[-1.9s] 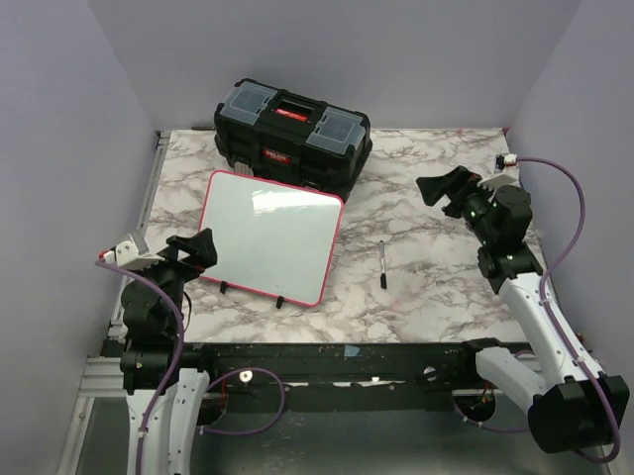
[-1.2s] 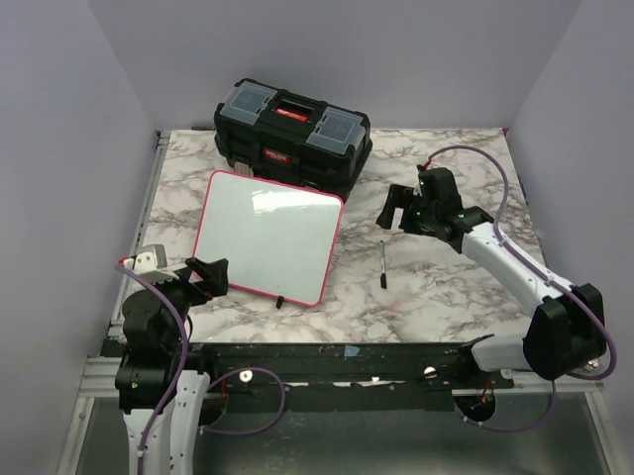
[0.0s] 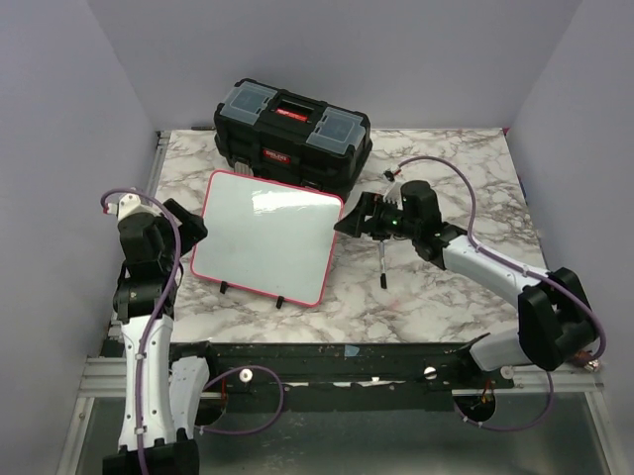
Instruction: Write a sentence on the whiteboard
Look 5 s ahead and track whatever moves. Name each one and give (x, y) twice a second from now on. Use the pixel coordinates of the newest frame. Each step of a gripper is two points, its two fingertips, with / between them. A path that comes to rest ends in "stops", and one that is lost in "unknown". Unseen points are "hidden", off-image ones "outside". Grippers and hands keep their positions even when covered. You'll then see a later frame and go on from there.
white marker: (382, 262) (382, 262) (382, 262) (382, 256) (389, 228) (393, 214) (395, 206) (395, 205) (395, 203) stops
black marker cap: (383, 281) (383, 281) (383, 281) (382, 272) (379, 247) (377, 232) (378, 222) (378, 219) (378, 217) (378, 215) (376, 211)
robot's left gripper: (175, 234)/(200, 217) (197, 250)/(223, 242) (206, 257)/(228, 251) (227, 258)/(244, 257) (278, 250)/(292, 254) (331, 227)/(346, 233) (365, 214)/(376, 218) (375, 212)/(382, 214) (377, 212)/(384, 213) stops
robot's right gripper: (336, 226)/(357, 228) (370, 238)/(394, 242) (377, 252)/(388, 253) (383, 246)/(384, 246) (396, 209)/(397, 209) (402, 203)/(402, 204) (407, 197)/(407, 197) (407, 196)/(408, 196) (406, 194)/(407, 195) (407, 193)/(407, 194) (400, 179)/(411, 199)

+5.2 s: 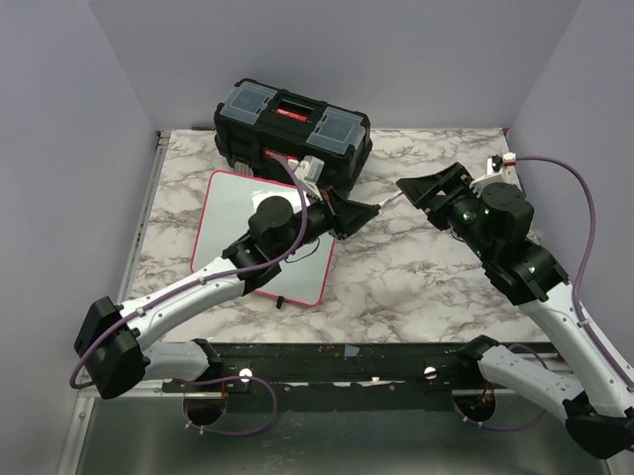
white marker: (392, 198) (379, 209) (377, 222) (375, 227) (373, 227) (372, 226) (372, 228) (370, 229) (366, 231) (388, 207) (432, 193)
black marker cap: (373, 209) (357, 217) (356, 227) (354, 231) (351, 231) (350, 230) (349, 231) (346, 232) (323, 219) (329, 224) (369, 256)
robot's left gripper: (374, 207)/(376, 208) (359, 217)/(360, 218) (360, 228)/(361, 230) (355, 229)/(356, 231) (353, 229)/(354, 231) (352, 228)/(353, 230) (353, 230)/(353, 232) (347, 228)/(347, 230) (328, 223)/(329, 225) (320, 218)/(321, 220) (369, 254)/(371, 255)
robot's right gripper: (400, 181)/(416, 196) (381, 194)/(397, 197) (372, 214)/(376, 209) (370, 226)/(370, 220) (368, 228)/(368, 222) (366, 228)/(366, 223) (366, 229)/(366, 227) (364, 228)/(364, 227) (366, 227)/(367, 226) (386, 206)/(388, 205) (435, 187)/(438, 188)

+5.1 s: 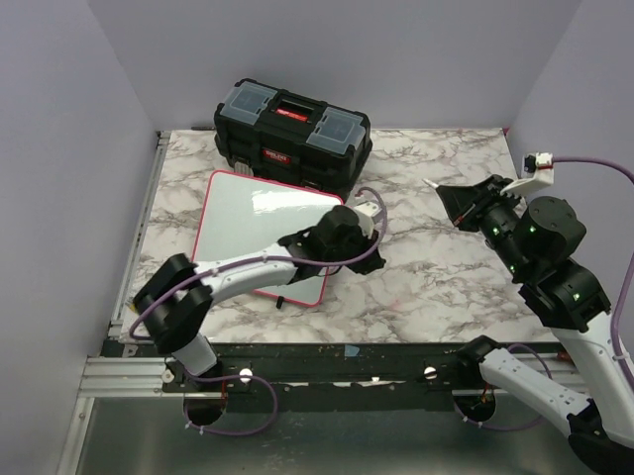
white marker: (442, 191) (453, 193) (459, 195) (459, 194) (458, 191) (451, 190) (441, 189) (440, 191) (440, 193) stops
black marker cap: (379, 264) (406, 267) stops
robot's left gripper: (380, 261)/(382, 262) (414, 257)/(416, 258) (410, 259)/(412, 260) (406, 261)/(412, 263) (366, 250)/(377, 254) (254, 276)/(273, 273) (217, 281)/(231, 270) (215, 282)/(220, 275) (219, 285)/(222, 278) (220, 288)/(223, 282) (227, 285)/(228, 282)
robot's right gripper: (441, 187)/(443, 187) (453, 190)/(456, 191) (458, 192)/(461, 193) (459, 192)/(462, 193) (459, 187)/(461, 188) (449, 186)/(452, 187) (439, 185)/(442, 186) (439, 187)/(441, 188) (438, 190)/(441, 190) (441, 191)/(444, 191) (444, 191)/(447, 192)

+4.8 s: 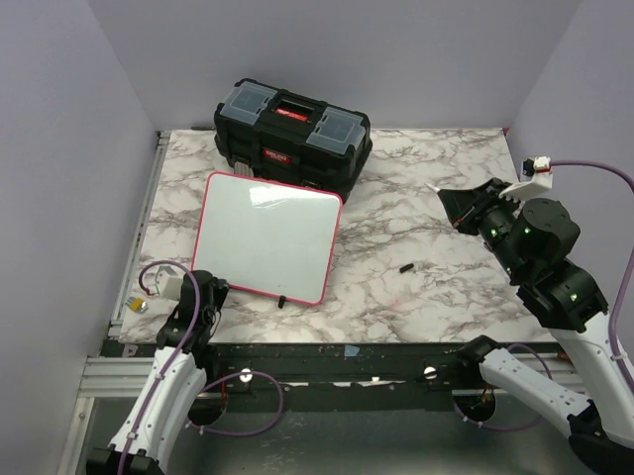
red-framed whiteboard: (266, 237) (272, 231) (283, 229) (295, 230) (312, 230) (318, 235) (323, 239) (326, 243) (326, 247) stops
white marker: (444, 195) (446, 195) (448, 196) (450, 196) (449, 196) (448, 196) (447, 196) (446, 197) (444, 198) (441, 201) (433, 205)
robot's left gripper: (221, 285)/(223, 281) (238, 287)/(239, 284) (253, 288)/(255, 286) (268, 291)/(269, 289) (291, 294)/(292, 291) (316, 299)/(318, 297) (311, 306)/(315, 303) (301, 316)/(312, 309) (291, 318)/(308, 311) (274, 280)/(296, 282) (253, 217)/(279, 223)
robot's right gripper: (443, 191)/(446, 192) (445, 191)/(447, 192) (447, 193)/(450, 194) (448, 193)/(451, 194) (447, 193)/(450, 194) (448, 193)/(450, 194) (447, 193)/(449, 194) (444, 194)/(447, 195) (443, 194)/(446, 195) (441, 197)/(443, 198) (430, 201)/(433, 202)

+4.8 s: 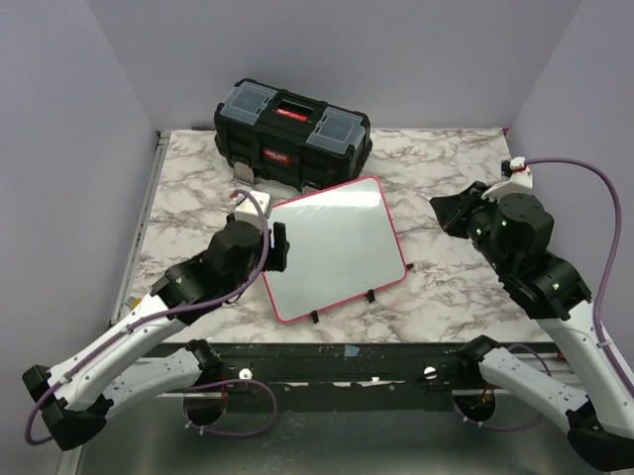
white marker: (438, 203) (422, 209) (413, 218) (414, 219) (415, 220) (414, 222) (407, 229) (400, 235) (394, 238) (357, 255) (327, 277)
robot's left gripper: (261, 237)/(286, 243) (261, 199)/(282, 207) (276, 187)/(286, 190) (282, 197)/(290, 198) (283, 205)/(291, 205) (288, 208)/(290, 208) (289, 214)/(290, 214) (292, 217)/(294, 218) stops
robot's right gripper: (435, 199)/(438, 200) (417, 206)/(420, 207) (408, 215)/(411, 215) (409, 215)/(411, 215) (410, 216)/(413, 216) (412, 217)/(414, 217) (407, 223)/(409, 223) (399, 233)/(401, 233) (394, 237)/(396, 236) (350, 248)/(353, 247) (321, 281)/(323, 279)

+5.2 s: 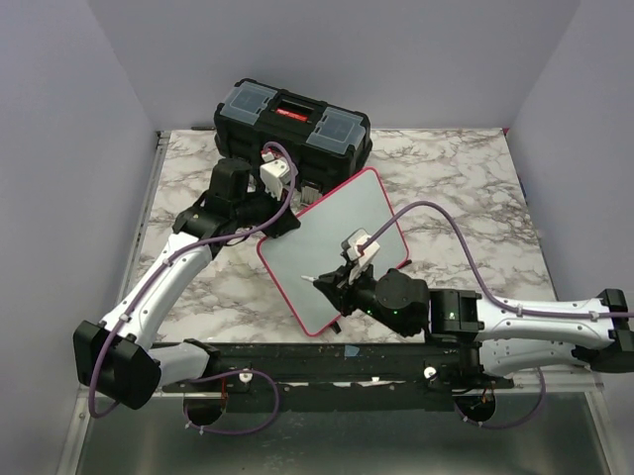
white marker: (320, 283) (303, 277) (292, 270) (294, 263) (297, 256) (298, 252) (297, 255) (293, 260) (298, 264) (309, 274) (311, 270)
robot's right gripper: (316, 280)/(318, 278) (295, 272)/(298, 270) (284, 266)/(287, 264) (287, 256)/(290, 255) (293, 244)/(296, 243) (297, 243)/(299, 242) (292, 253)/(295, 251) (288, 253)/(291, 251) (290, 255)/(293, 253) (303, 267)/(305, 265) (306, 265)/(309, 264)

